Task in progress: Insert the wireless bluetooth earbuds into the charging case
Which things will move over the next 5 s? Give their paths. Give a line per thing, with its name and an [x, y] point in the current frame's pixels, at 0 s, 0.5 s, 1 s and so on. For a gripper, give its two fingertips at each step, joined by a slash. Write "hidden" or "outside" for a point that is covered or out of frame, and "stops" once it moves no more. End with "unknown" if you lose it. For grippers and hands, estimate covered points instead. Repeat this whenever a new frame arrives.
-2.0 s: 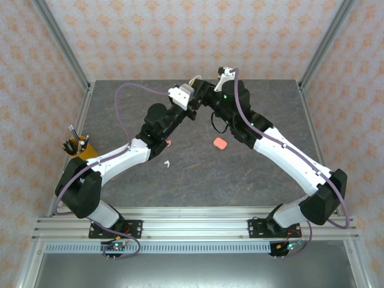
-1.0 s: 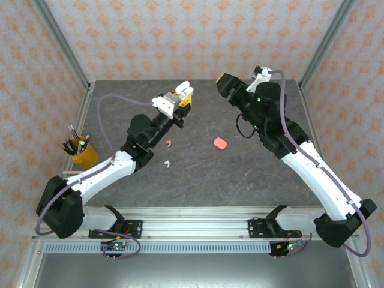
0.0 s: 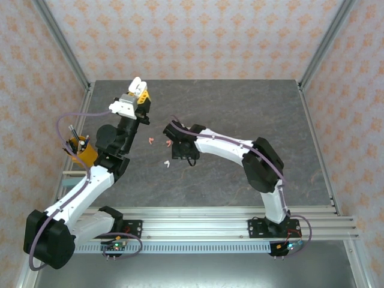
white charging case: [138, 86] [132, 85] [126, 85] [123, 84] [123, 85] [124, 86] [126, 86] [129, 86] [133, 87] [141, 92] [165, 99]
white earbud: [167, 164] [167, 164] [167, 164] [167, 164] [167, 164] [167, 164] [167, 164] [176, 163] [190, 154] hidden hidden
robot's left gripper: [139, 89]/[145, 91] [125, 86]/[131, 87] [124, 87]/[130, 87] [124, 87]/[130, 87] [125, 88]/[130, 88] [125, 88]/[131, 88] [128, 88]/[133, 89] [130, 89]/[135, 89] [134, 89]/[140, 90] [142, 94]/[147, 95] [164, 102]/[168, 105]
robot's right gripper: [178, 155]/[190, 155] [164, 161]/[176, 159] [164, 164]/[174, 161] [163, 163]/[173, 161] [163, 163]/[172, 161] [164, 163]/[171, 161] [166, 163]/[171, 162] [174, 164]/[179, 163] [191, 154]/[195, 153] [197, 126]/[203, 125] [199, 91]/[206, 90]

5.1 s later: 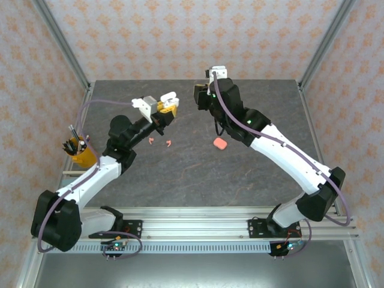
white charging case: [170, 100] [190, 98] [194, 94] [196, 95] [196, 92] [196, 91] [197, 90] [197, 91] [197, 94] [198, 96] [199, 104]
white earbud: hidden hidden hidden hidden hidden hidden hidden hidden hidden [203, 98] [203, 106]
robot's left gripper: [171, 103]/[175, 106] [191, 100]/[194, 104] [195, 96]/[198, 100] [198, 97]/[201, 101] [198, 94]/[201, 98] [198, 94]/[201, 98] [199, 92]/[201, 96] [199, 93]/[202, 97] [199, 93]/[202, 97] [199, 95]/[202, 99] [199, 107]/[202, 111]
robot's right gripper: [199, 87]/[206, 86] [200, 79]/[207, 78] [206, 81]/[213, 80] [204, 82]/[210, 82] [201, 84]/[207, 83] [201, 85]/[207, 83] [199, 87]/[205, 85] [198, 89]/[206, 87] [199, 89]/[210, 86] [205, 77]/[217, 75] [205, 74]/[215, 75]

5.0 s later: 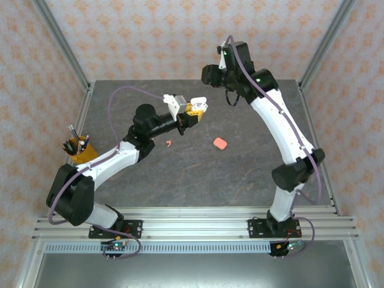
white charging case: [199, 104] [200, 106] [203, 106] [208, 111] [208, 117] [202, 121] stops
robot's left gripper: [200, 107]/[202, 111] [199, 108]/[202, 112] [202, 106]/[205, 110] [208, 105]/[212, 107] [208, 122]/[212, 121] [196, 123]/[206, 119] [179, 109]/[197, 103] [155, 92]/[177, 88] [128, 99]/[150, 92] [126, 103]/[147, 93] [130, 103]/[151, 94]
robot's right gripper: [205, 74]/[215, 75] [197, 95]/[204, 95] [220, 96]/[228, 97] [233, 118]/[240, 121] [237, 124]/[244, 127] [237, 127]/[245, 132] [235, 129]/[248, 137] [231, 134]/[246, 144] [221, 132]/[234, 142] [217, 135]/[230, 144] [214, 139]/[226, 146]

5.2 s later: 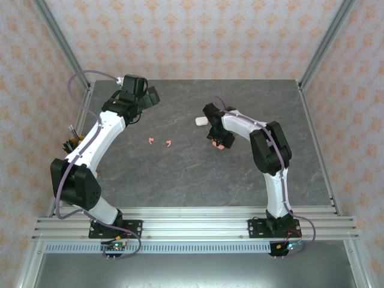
pink charging case: [220, 143] [213, 147] [198, 155] [197, 156] [197, 156] [198, 157] [199, 156] [200, 156] [199, 155] [198, 154] [196, 153]
robot's left gripper: [130, 103]/[151, 95] [134, 114]/[155, 106] [135, 117]/[155, 109] [135, 118]/[155, 109] stops
robot's right gripper: [215, 140]/[226, 145] [206, 145]/[217, 147] [191, 154]/[205, 153] [191, 158]/[205, 156] [191, 157]/[205, 158] [192, 157]/[206, 159] [194, 155]/[208, 159] [196, 153]/[209, 159] [197, 151]/[209, 159] [192, 148]/[204, 156] [193, 145]/[207, 154]

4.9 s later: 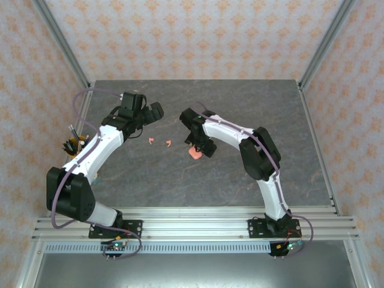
pink charging case: [196, 153] [196, 153] [194, 152] [194, 152] [196, 151] [199, 149] [201, 146] [202, 142] [200, 139] [196, 136] [196, 137]
robot's left gripper: [138, 119]/[158, 110] [139, 119]/[158, 110] [139, 118]/[158, 109] [139, 118]/[158, 110] [139, 118]/[158, 110] [144, 130]/[162, 122] [157, 141]/[170, 131] [175, 141]/[183, 135] [188, 145]/[194, 140] [192, 145]/[198, 142] [180, 131]/[190, 127]
robot's right gripper: [193, 145]/[207, 153] [190, 146]/[203, 157] [188, 146]/[199, 157] [188, 147]/[200, 157] [190, 150]/[199, 157] [190, 149]/[199, 156] [198, 143]/[206, 150] [199, 138]/[206, 146] [199, 136]/[205, 144] [198, 136]/[204, 143] [193, 123]/[203, 136]

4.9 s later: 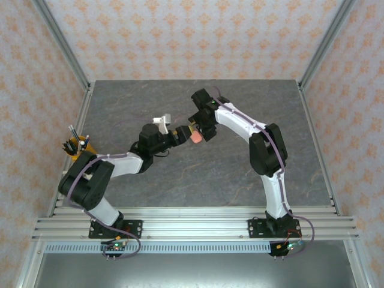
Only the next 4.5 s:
pink charging case: [196, 137] [196, 137] [196, 137] [196, 137] [199, 140] [202, 145] [206, 151] stops
robot's left gripper: [184, 134]/[193, 130] [159, 123]/[170, 115] [157, 125]/[168, 117] [157, 126]/[168, 117] [156, 127]/[168, 118] [155, 125]/[167, 116] [155, 127]/[166, 118] [154, 128]/[166, 120] [157, 128]/[169, 120] [162, 135]/[175, 128]
robot's right gripper: [194, 125]/[204, 137] [191, 127]/[202, 138] [190, 133]/[201, 144] [189, 133]/[199, 143] [194, 142]/[204, 147] [202, 155]/[216, 157] [202, 155]/[216, 157] [203, 155]/[216, 157] [204, 154]/[215, 157] [205, 151]/[215, 156]

